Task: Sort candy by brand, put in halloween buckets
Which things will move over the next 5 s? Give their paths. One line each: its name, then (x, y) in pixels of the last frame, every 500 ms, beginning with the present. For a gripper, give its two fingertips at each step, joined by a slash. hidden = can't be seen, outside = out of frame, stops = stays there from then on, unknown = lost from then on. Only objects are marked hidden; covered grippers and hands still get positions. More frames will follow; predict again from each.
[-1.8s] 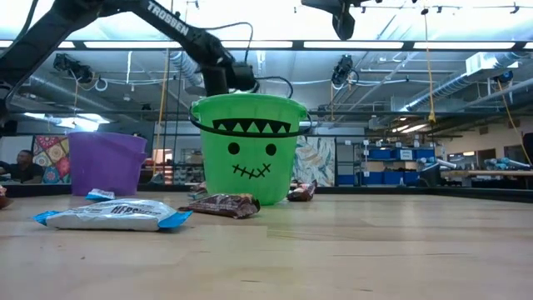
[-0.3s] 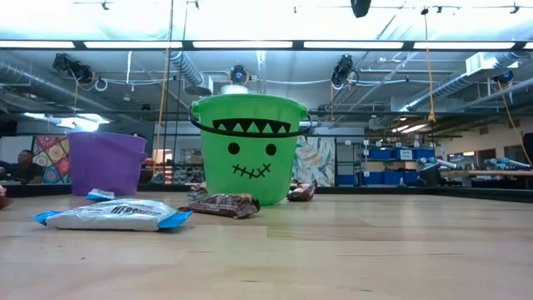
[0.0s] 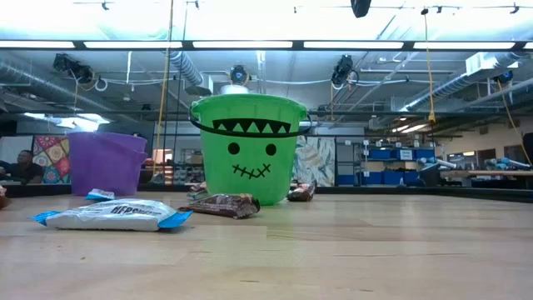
white and blue candy bar: hidden hidden hidden (113, 107) (115, 122) hidden hidden hidden hidden hidden hidden
robot's left gripper: outside outside (115, 77)/(115, 77) (101, 112)/(101, 112) (107, 118)/(108, 119) (104, 118)/(115, 121) (207, 53)/(214, 43) outside outside stops
robot's right gripper: outside outside outside outside outside outside outside outside (296, 63)/(294, 68) (299, 99)/(298, 99) (304, 107)/(301, 108)

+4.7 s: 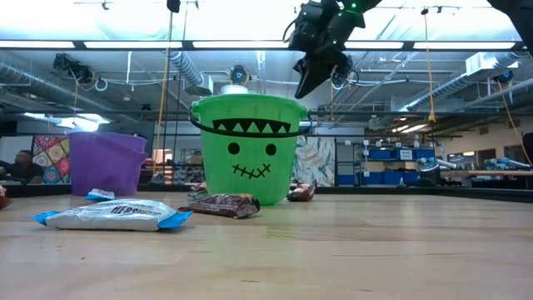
green monster-face bucket: (249, 148) (249, 148) (249, 148) (249, 148) (249, 148) (249, 148) (249, 148) (249, 148) (249, 148) (218, 147) (209, 147)
brown candy bar: (298, 193) (298, 193) (298, 193) (298, 193) (298, 193) (297, 193) (294, 193) (291, 194) (290, 195) (288, 194) (297, 118)
robot's right gripper: (298, 96)/(295, 96) (302, 124)/(299, 124) (312, 130)/(309, 134) (318, 145)/(315, 156) (312, 164)/(310, 173) (310, 172)/(309, 181) (302, 172)/(302, 179) (303, 176)/(304, 186) (289, 169)/(291, 179) (286, 195)/(286, 197) (296, 125)/(296, 125)

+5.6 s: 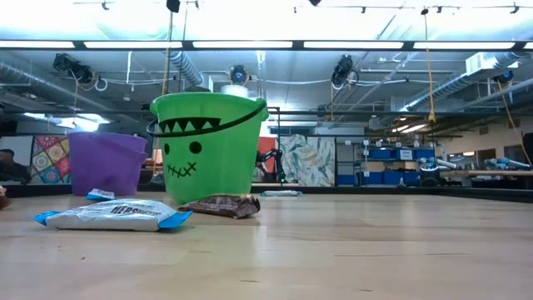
brown candy bar: (311, 0) (271, 3) (255, 3) (248, 7) (253, 4) (265, 2) (281, 0) hidden hidden hidden hidden
robot's left gripper: outside outside outside outside (205, 27)/(212, 17) (216, 104)/(225, 96) (221, 130)/(232, 121) (212, 141)/(231, 127) (199, 174)/(222, 166) (202, 194)/(226, 188) (213, 195)/(230, 190)

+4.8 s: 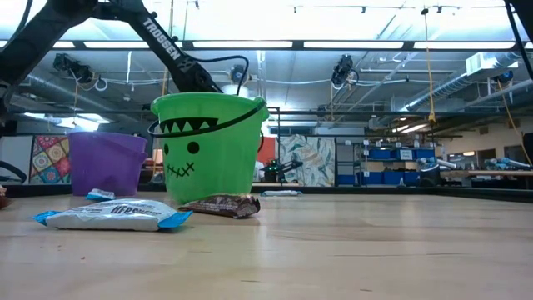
reddish-brown candy bar: hidden hidden hidden hidden (238, 45) hidden hidden (212, 18) (217, 50) (238, 53) (217, 55)
robot's left gripper: (211, 196)/(234, 189) (220, 193)/(225, 192) (223, 174)/(225, 173) (241, 107)/(243, 105) (246, 18)/(247, 15) outside outside (226, 7)/(227, 5) (223, 68)/(224, 69) (252, 55)/(254, 53) (225, 61)/(227, 58)

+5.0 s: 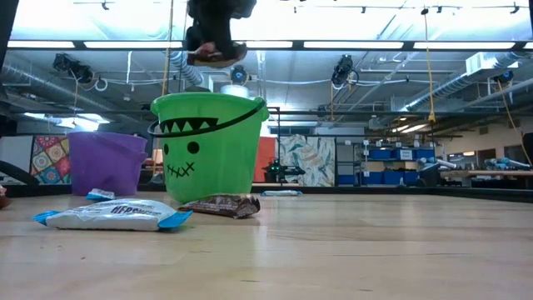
robot's left gripper: (225, 61)/(227, 58) (221, 71)/(226, 60) outside outside outside outside outside stops
robot's right gripper: outside outside outside outside/(289, 7) (297, 86)/(296, 97) (289, 90)/(289, 100) (293, 121)/(290, 119) (291, 150)/(287, 151) (284, 154)/(281, 159) (286, 151)/(285, 156) (291, 160)/(291, 168)

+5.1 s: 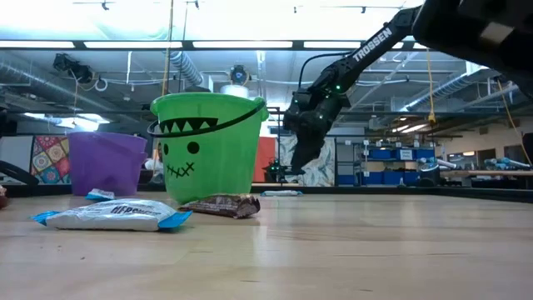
white and blue candy bar: (281, 193) (281, 193) (281, 193) (281, 193) (275, 193) (275, 193) (276, 193) (284, 193) (286, 193) (276, 190) (293, 187)
robot's right gripper: (290, 164)/(291, 171) (294, 176)/(294, 182) (291, 182)/(291, 186) (289, 188)/(290, 192) (283, 189)/(285, 192) (285, 190)/(285, 191) (285, 190)/(285, 190) (296, 163)/(296, 163) (300, 168)/(299, 174) (292, 190)/(292, 197) (311, 191)/(312, 199)

